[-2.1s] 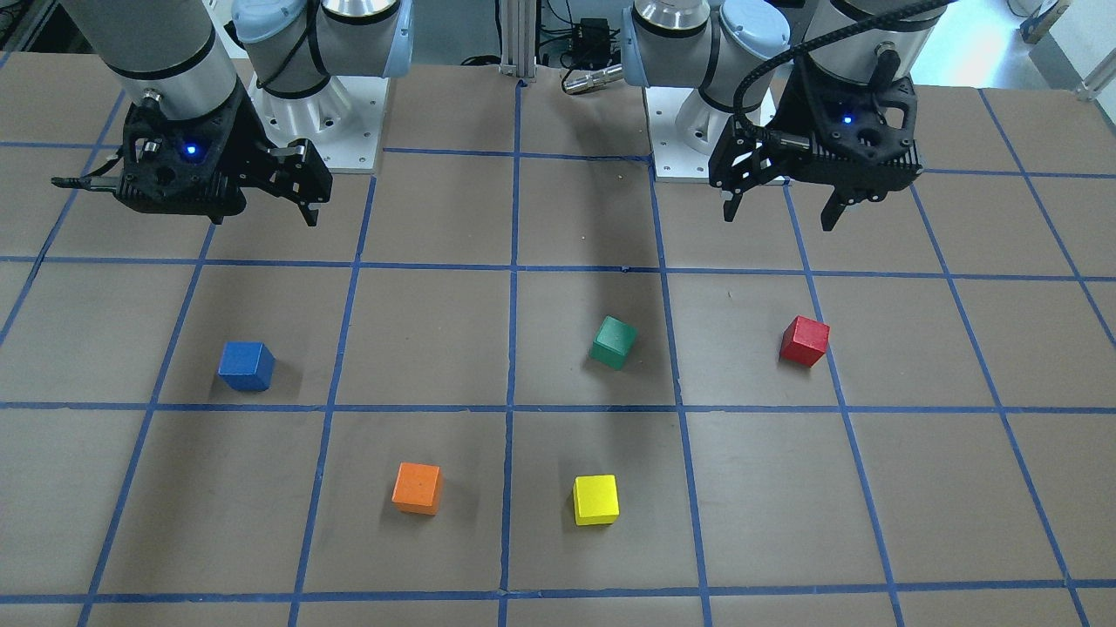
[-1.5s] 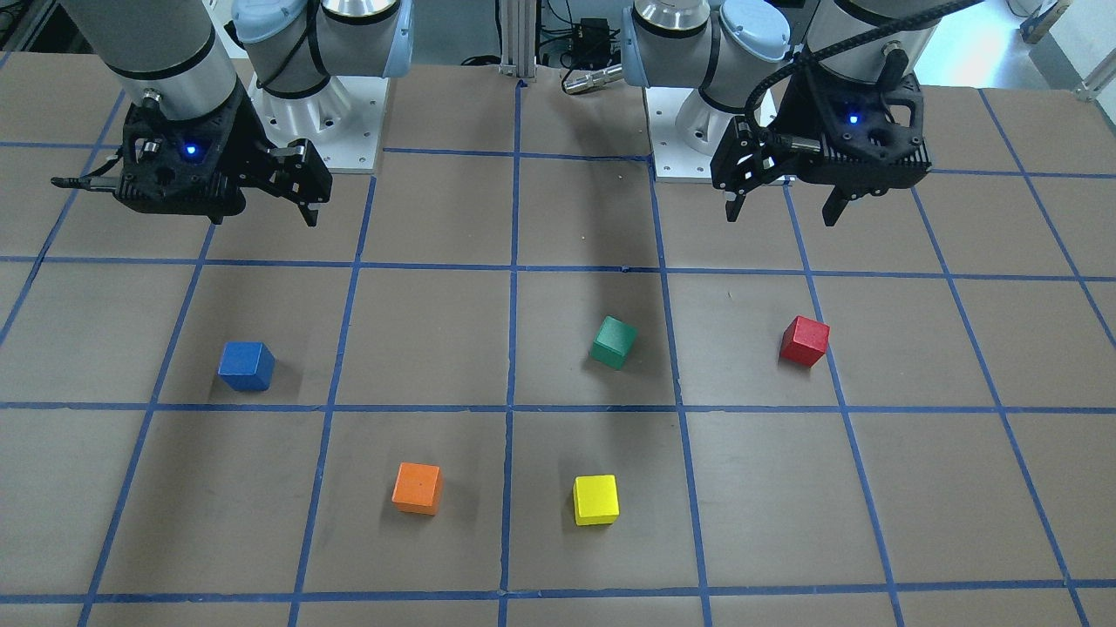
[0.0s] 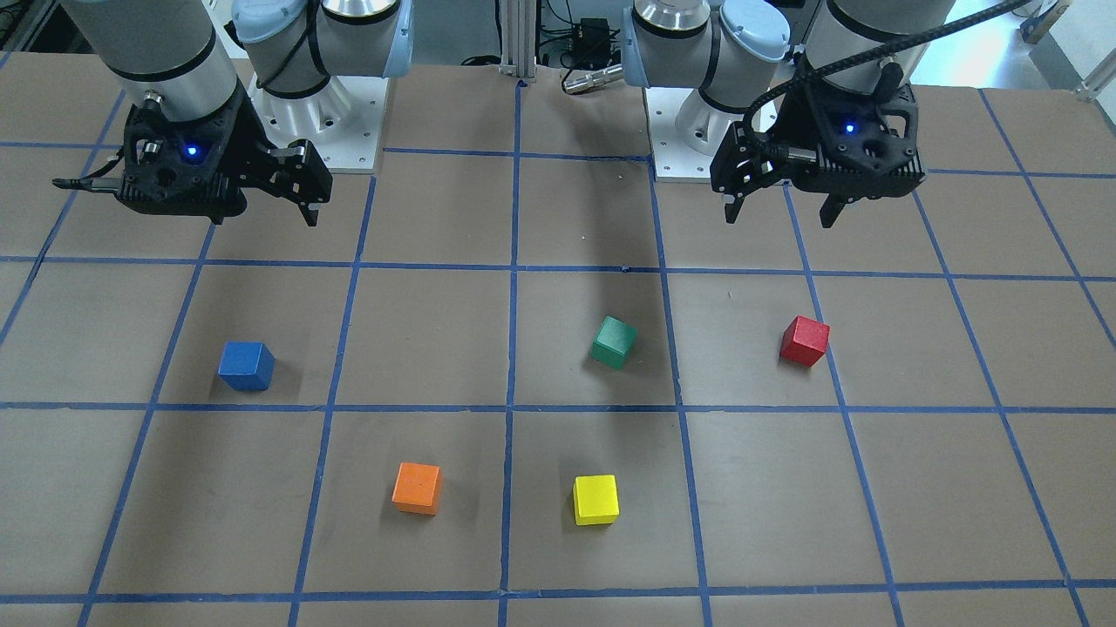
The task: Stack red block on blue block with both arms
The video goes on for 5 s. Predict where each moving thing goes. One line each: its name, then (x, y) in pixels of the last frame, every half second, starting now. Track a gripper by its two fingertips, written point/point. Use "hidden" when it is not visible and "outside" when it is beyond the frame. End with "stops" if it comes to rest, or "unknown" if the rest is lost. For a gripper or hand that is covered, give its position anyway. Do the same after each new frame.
red block: (804, 341) (804, 341) (804, 341) (803, 342) (802, 342) (800, 343) (788, 352) (702, 368) (603, 385) (532, 398) (517, 407)
robot's left gripper: (820, 223)/(733, 219) (848, 260)/(773, 252) (856, 312)/(792, 295) (842, 334)/(784, 313) (830, 342)/(774, 323) (817, 349)/(778, 336) (807, 357)/(772, 347) (736, 373)/(697, 365) (614, 398)/(573, 390) (552, 396)/(514, 389) (536, 413)/(499, 407)

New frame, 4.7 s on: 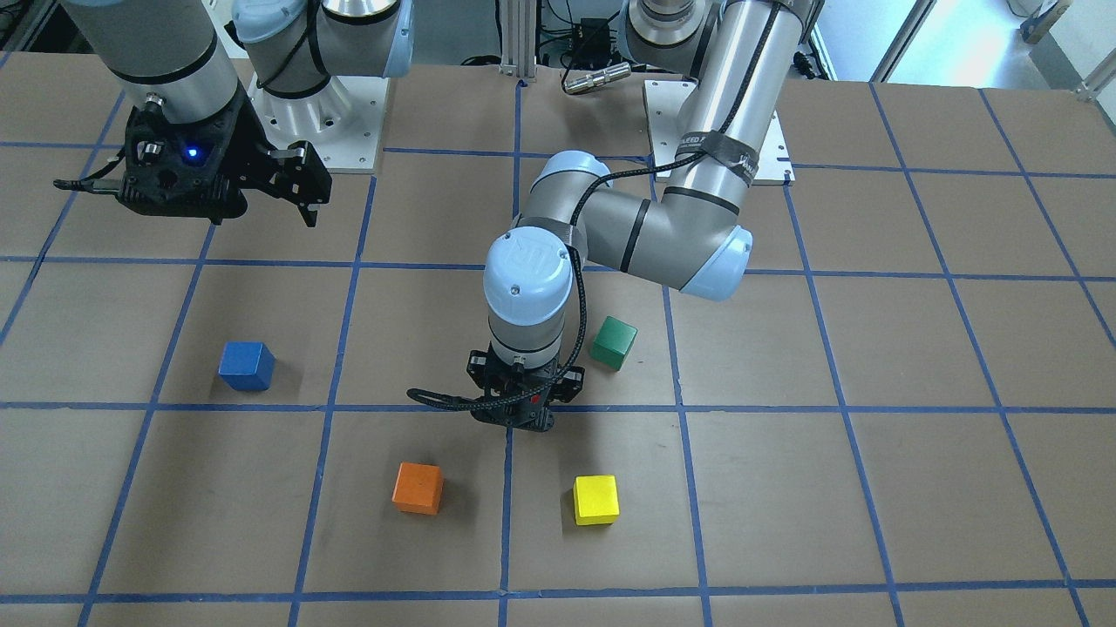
red block: (521, 401) (512, 413) (511, 415) (511, 415) (511, 415) (511, 415) (511, 415) (511, 415) (511, 415) (511, 415) (474, 400)
robot's left gripper: (545, 402)/(508, 396) (536, 412)/(492, 405) (576, 411)/(508, 402) (719, 377)/(642, 364) (827, 279)/(741, 265) (835, 256)/(747, 243) (840, 245)/(752, 233) stops
robot's right gripper: (311, 222)/(226, 220) (311, 222)/(225, 220) (311, 222)/(225, 220) (314, 227)/(229, 224) (339, 282)/(256, 279) (441, 364)/(361, 361) (500, 406)/(428, 399) (532, 410)/(466, 399) (543, 410)/(480, 400) (539, 411)/(483, 402) (529, 409)/(493, 403)

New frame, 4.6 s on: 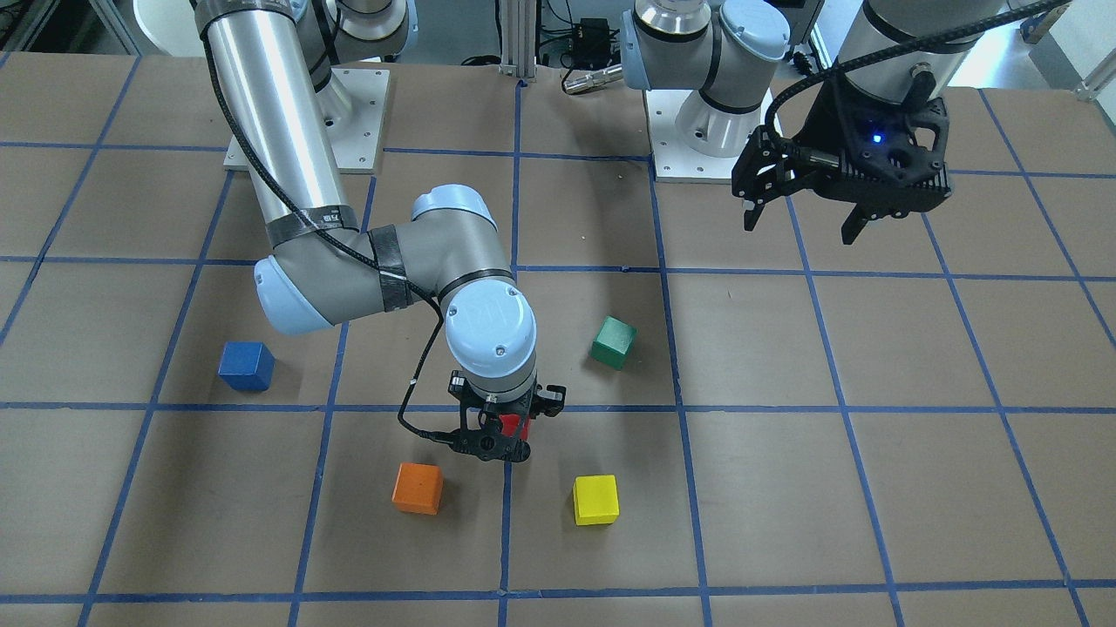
red block: (511, 415) (464, 396) (417, 377) (366, 361) (299, 354) (231, 347) (215, 346) (220, 348) (224, 347) stops
robot's right gripper: (537, 411)/(486, 402) (529, 409)/(492, 403) (494, 383)/(454, 375) (378, 346)/(333, 340) (279, 322)/(233, 319) (235, 330)/(192, 329) (234, 344)/(193, 344) (243, 342)/(203, 342) (249, 339)/(209, 339) stops

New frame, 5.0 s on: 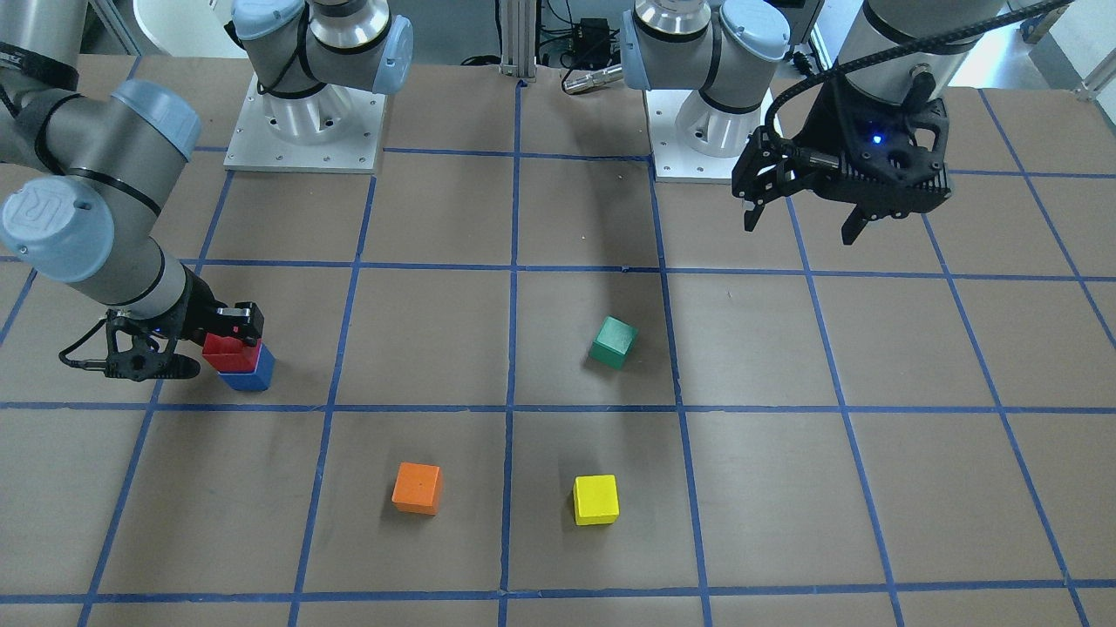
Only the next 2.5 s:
robot's right gripper: (253, 340)/(209, 340) (253, 336)/(184, 335) (224, 298)/(143, 298) (279, 265)/(188, 266) (300, 246)/(208, 247) (301, 228)/(210, 228)

